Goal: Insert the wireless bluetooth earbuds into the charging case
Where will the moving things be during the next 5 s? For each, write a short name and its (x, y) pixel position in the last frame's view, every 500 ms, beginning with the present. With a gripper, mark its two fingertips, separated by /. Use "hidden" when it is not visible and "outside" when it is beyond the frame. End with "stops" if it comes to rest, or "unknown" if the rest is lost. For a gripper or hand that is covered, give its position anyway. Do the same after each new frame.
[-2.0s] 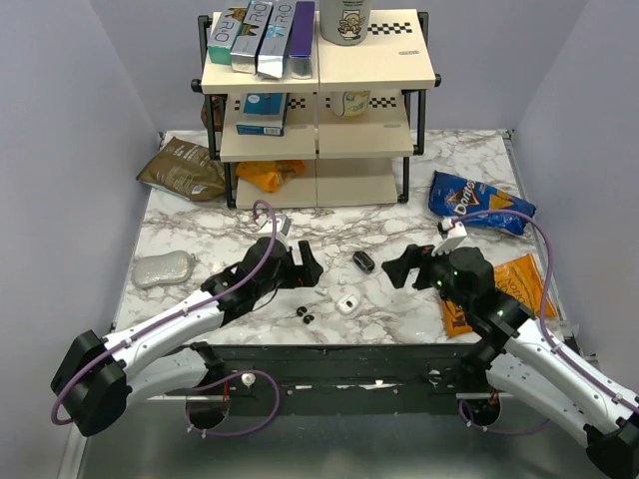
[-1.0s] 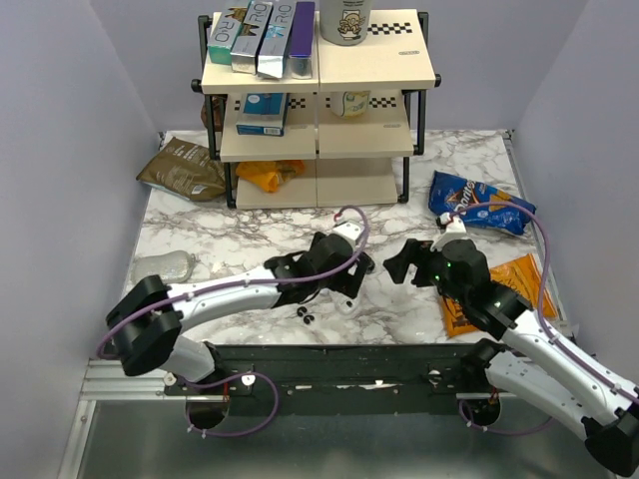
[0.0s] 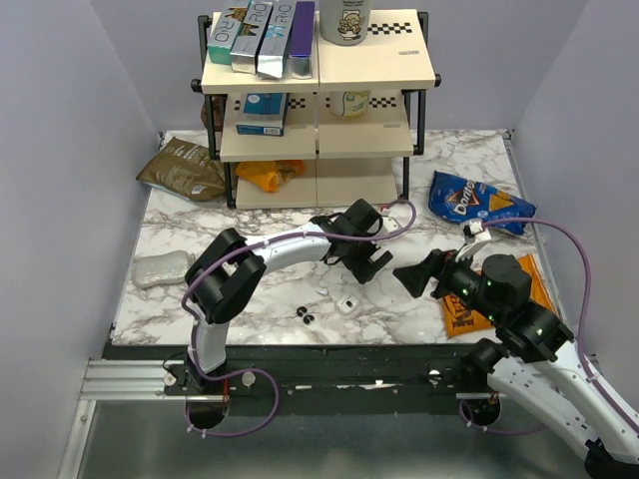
black charging case: hidden hidden hidden hidden hidden (352, 239) (334, 259) (327, 268) stops
robot's left gripper: (353, 256)/(371, 278) (354, 251)/(372, 273) (355, 252)/(374, 271) (354, 253)/(372, 273) (355, 254)/(370, 271) (348, 224)/(366, 239) (332, 258)/(347, 280) (324, 258)/(340, 280) stops
robot's right gripper: (395, 269)/(419, 264) (396, 270)/(419, 264) (395, 270)/(419, 264) (396, 270)/(420, 264) (398, 272)/(422, 267) (404, 248)/(428, 245) (373, 249)/(397, 240) (341, 272)/(361, 257) (328, 271)/(350, 256) (328, 268)/(350, 255) (333, 261)/(356, 248)

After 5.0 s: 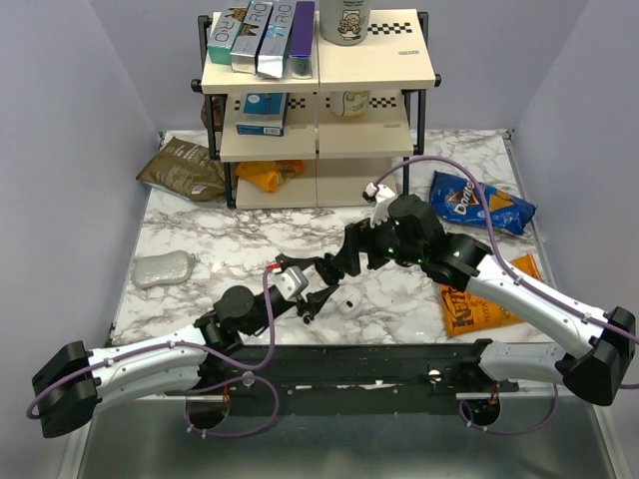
black charging case: (329, 268) (330, 268) (331, 268) (333, 263) (342, 252) (350, 254) (347, 256) (344, 259) (344, 260) (328, 259) (299, 254)
robot's left gripper: (322, 260)/(339, 283) (322, 260)/(339, 283) (323, 260)/(340, 283) (324, 254)/(343, 276) (317, 247)/(344, 271) (338, 239)/(349, 269) (352, 261)/(353, 286) (351, 261)/(353, 278) (349, 265)/(350, 274) (341, 265)/(343, 274) (306, 258)/(311, 265)
robot's right gripper: (333, 261)/(357, 249) (333, 262)/(347, 254) (333, 261)/(338, 258) (338, 255)/(338, 255) (347, 242)/(347, 242) (359, 240)/(359, 240) (350, 244)/(350, 244) (346, 246)/(346, 246) (346, 247)/(346, 247) (343, 250)/(355, 229) (347, 257)/(358, 248)

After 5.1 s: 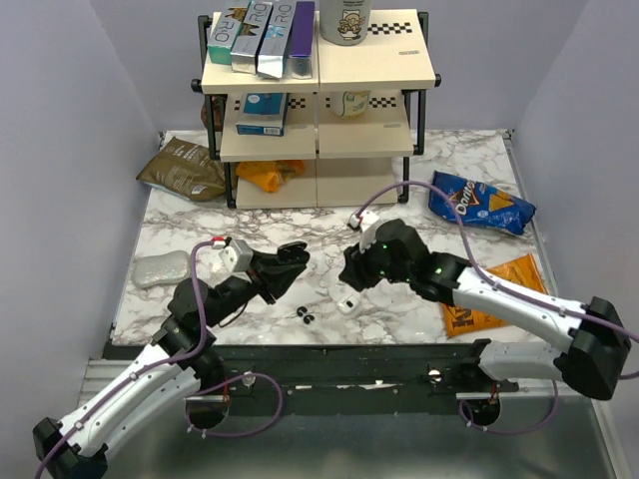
black charging case: (294, 252) (264, 246) (259, 245) (259, 245) (259, 245) (260, 245) (264, 244) stops
black earbud: (302, 311) (302, 311) (302, 311) (302, 311) (302, 311) (314, 299) (342, 274) (365, 255) stops
robot's left gripper: (300, 257)/(306, 263) (271, 250)/(279, 254) (266, 249)/(273, 253) (265, 249)/(273, 253) (265, 249)/(273, 253) (266, 249)/(273, 253) (268, 249)/(275, 252) (275, 246)/(282, 249) stops
robot's right gripper: (339, 277)/(350, 268) (309, 307)/(318, 297) (299, 305)/(306, 296) (301, 308)/(309, 300) (297, 310)/(303, 304) (303, 306)/(304, 305) (338, 252)/(339, 252) (370, 252)/(371, 253) (368, 255)/(373, 258) (367, 245)/(380, 247) (376, 248)/(376, 248)

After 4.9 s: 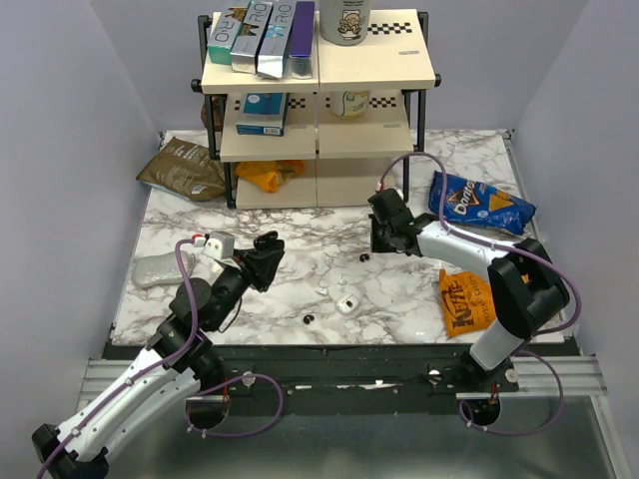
black earbud: (364, 257) (364, 257) (363, 258) (356, 261) stops
robot's right gripper: (376, 246)/(376, 246) (374, 251)/(374, 251) (370, 256)/(370, 256) (363, 261)/(363, 261) (367, 261)/(367, 261) (353, 245)/(361, 242) (352, 253)/(361, 250) (354, 257)/(363, 254) (353, 259)/(362, 256) (353, 260)/(357, 258) (351, 262)/(355, 260)

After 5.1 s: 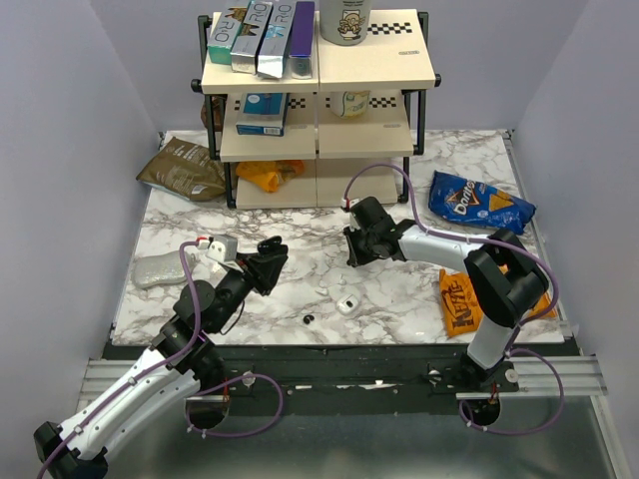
black charging case: (273, 246) (277, 247) (295, 248) (329, 255) (349, 268) stops
black earbud: (351, 262) (354, 258) (361, 239) (369, 240) (362, 266) (356, 276) hidden hidden hidden hidden hidden
robot's left gripper: (280, 252)/(286, 254) (280, 252)/(287, 254) (293, 252)/(300, 255) (343, 259)/(345, 267) (356, 274)/(356, 283) (358, 281)/(357, 290) (358, 282)/(356, 291) (358, 282)/(356, 291) (357, 279)/(356, 289) stops
robot's right gripper: (352, 261)/(354, 260) (354, 262)/(354, 262) (366, 235)/(366, 235) (379, 237)/(379, 237) (366, 263)/(366, 263) (355, 275)/(355, 275) (349, 264)/(349, 264) (347, 265)/(347, 265) stops

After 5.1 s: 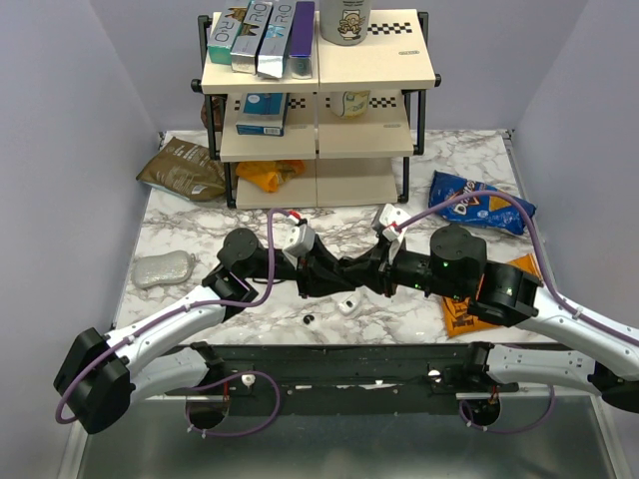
black charging case: (349, 272) (348, 269) (324, 275) (304, 284) (300, 289) stops
black earbud: hidden (341, 267) (316, 275) (296, 285) (292, 290) stops
robot's left gripper: (357, 276)/(356, 285) (355, 275)/(355, 285) (330, 277)/(331, 287) (311, 288)/(312, 299) (308, 291)/(309, 302) (307, 294)/(309, 304) (307, 294)/(309, 305) (307, 294)/(309, 305) (307, 294)/(309, 305) (306, 294)/(308, 304) (303, 290)/(306, 300)
robot's right gripper: (345, 269)/(347, 264) (367, 254)/(374, 244) (356, 287)/(362, 280) (312, 310)/(319, 302) (305, 322)/(316, 307) (305, 319)/(315, 307) (301, 322)/(310, 311) (303, 317)/(306, 314) (304, 314)/(308, 311) (319, 313)/(329, 306) (321, 317)/(327, 312)

